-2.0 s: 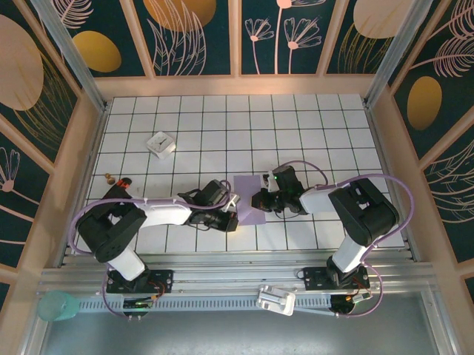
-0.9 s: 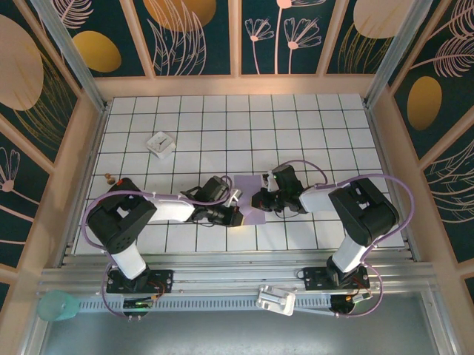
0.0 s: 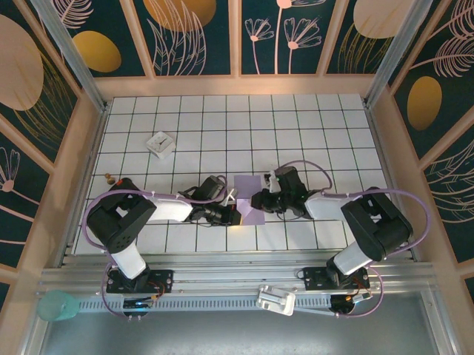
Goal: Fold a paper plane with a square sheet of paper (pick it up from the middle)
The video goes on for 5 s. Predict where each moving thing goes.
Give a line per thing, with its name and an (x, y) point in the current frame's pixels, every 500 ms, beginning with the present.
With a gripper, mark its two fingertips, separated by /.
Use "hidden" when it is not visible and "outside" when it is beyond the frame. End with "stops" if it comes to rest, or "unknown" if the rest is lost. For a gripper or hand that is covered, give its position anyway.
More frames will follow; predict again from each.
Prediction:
robot's left gripper: (240, 223)/(240, 223) (240, 223)/(240, 223) (240, 223)/(240, 223) (239, 224)/(240, 224) (240, 223)/(240, 223) (239, 217)/(243, 217) (248, 212)/(248, 212) (240, 220)/(241, 220) (242, 202)/(243, 202) stops
robot's right gripper: (250, 204)/(252, 204) (244, 213)/(244, 214) (248, 208)/(248, 208) (260, 198)/(260, 198) (257, 194)/(257, 194) (252, 202)/(252, 202) (252, 202)/(252, 202) (252, 202)/(252, 202) (257, 199)/(258, 199) (262, 214)/(270, 216) (257, 215)/(265, 218)

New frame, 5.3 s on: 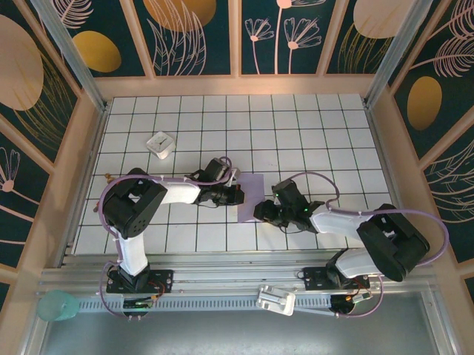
purple paper sheet: (251, 197) (251, 197) (250, 195) (250, 196) (250, 196) (254, 192) (259, 186) (264, 180) (255, 189) (246, 198) (245, 200)
robot's left gripper: (243, 201)/(243, 201) (243, 201)/(243, 201) (243, 201)/(243, 201) (243, 201)/(243, 201) (243, 201)/(243, 201) (243, 201)/(243, 201) (243, 181)/(252, 178) (218, 168)/(228, 163) (222, 176)/(230, 171) (239, 183)/(243, 182) (238, 189)/(242, 188)
robot's right gripper: (255, 214)/(262, 217) (251, 209)/(258, 212) (253, 208)/(260, 211) (253, 202)/(261, 206) (254, 210)/(260, 214) (261, 212)/(261, 212) (276, 188)/(276, 188) (260, 202)/(260, 202) (241, 219)/(242, 218) (238, 220)/(240, 219) (236, 217)/(240, 215)

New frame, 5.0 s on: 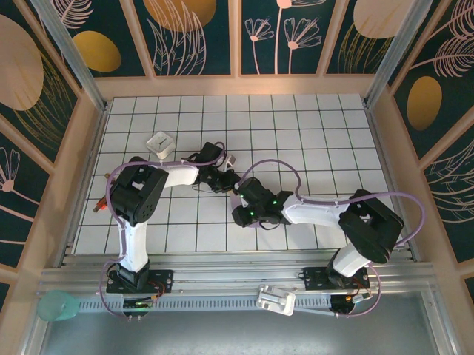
robot's right gripper: (236, 217)/(240, 215) (239, 217)/(244, 215) (244, 209)/(245, 209) (248, 205)/(249, 205) (249, 209)/(251, 209) (251, 210)/(254, 210) (251, 207)/(253, 207) stops

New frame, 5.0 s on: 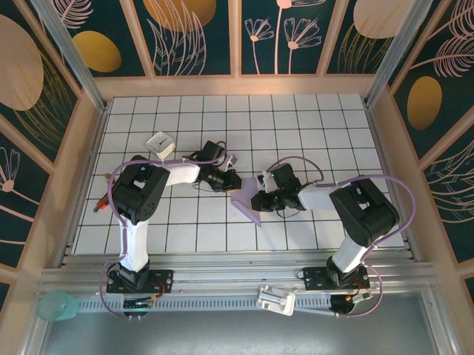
robot's left gripper: (239, 189)/(241, 188) (239, 189)/(241, 188) (239, 189)/(242, 188) (240, 188)/(244, 187) (243, 190)/(243, 190) (254, 212)/(255, 212) (257, 217)/(258, 217) (257, 220)/(257, 220) (259, 222)/(259, 222) (263, 224)/(263, 224) (266, 225)/(267, 225)

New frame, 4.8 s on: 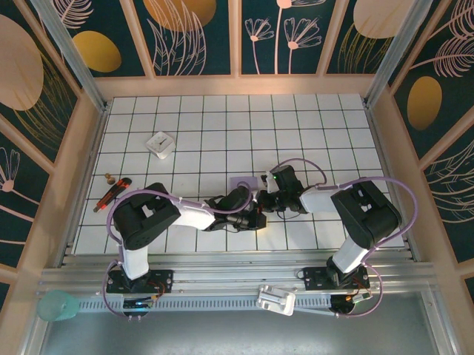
robot's left gripper: (266, 225)/(266, 225) (258, 221)/(258, 221) (245, 201)/(245, 201) (245, 205)/(245, 205) (244, 206)/(245, 206) (241, 203)/(242, 202) stops
robot's right gripper: (253, 206)/(253, 206) (253, 206)/(253, 206) (253, 206)/(253, 206) (253, 206)/(253, 206) (253, 206)/(253, 206) (253, 206)/(253, 206) (253, 206)/(253, 206) (252, 205)/(255, 205) (255, 197)/(260, 197) (245, 214)/(245, 214) (249, 220)/(249, 220)

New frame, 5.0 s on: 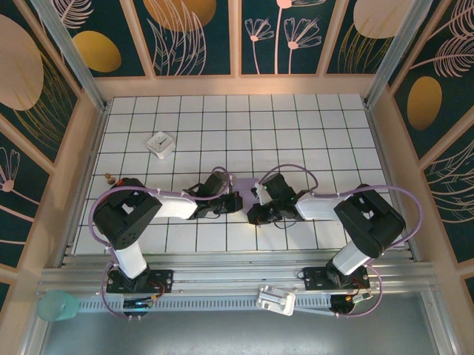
robot's left gripper: (240, 204)/(241, 204) (241, 205)/(241, 205) (241, 205)/(241, 205) (241, 205)/(242, 205) (242, 205)/(242, 205) (242, 205)/(242, 205) (245, 202)/(245, 202) (246, 199)/(250, 199) (253, 212)/(253, 212) (252, 215)/(252, 215) (244, 208)/(244, 208)
robot's right gripper: (249, 220)/(249, 220) (253, 223)/(253, 223) (262, 229)/(262, 229) (248, 211)/(248, 211) (250, 220)/(250, 220) (256, 227)/(256, 227) stops

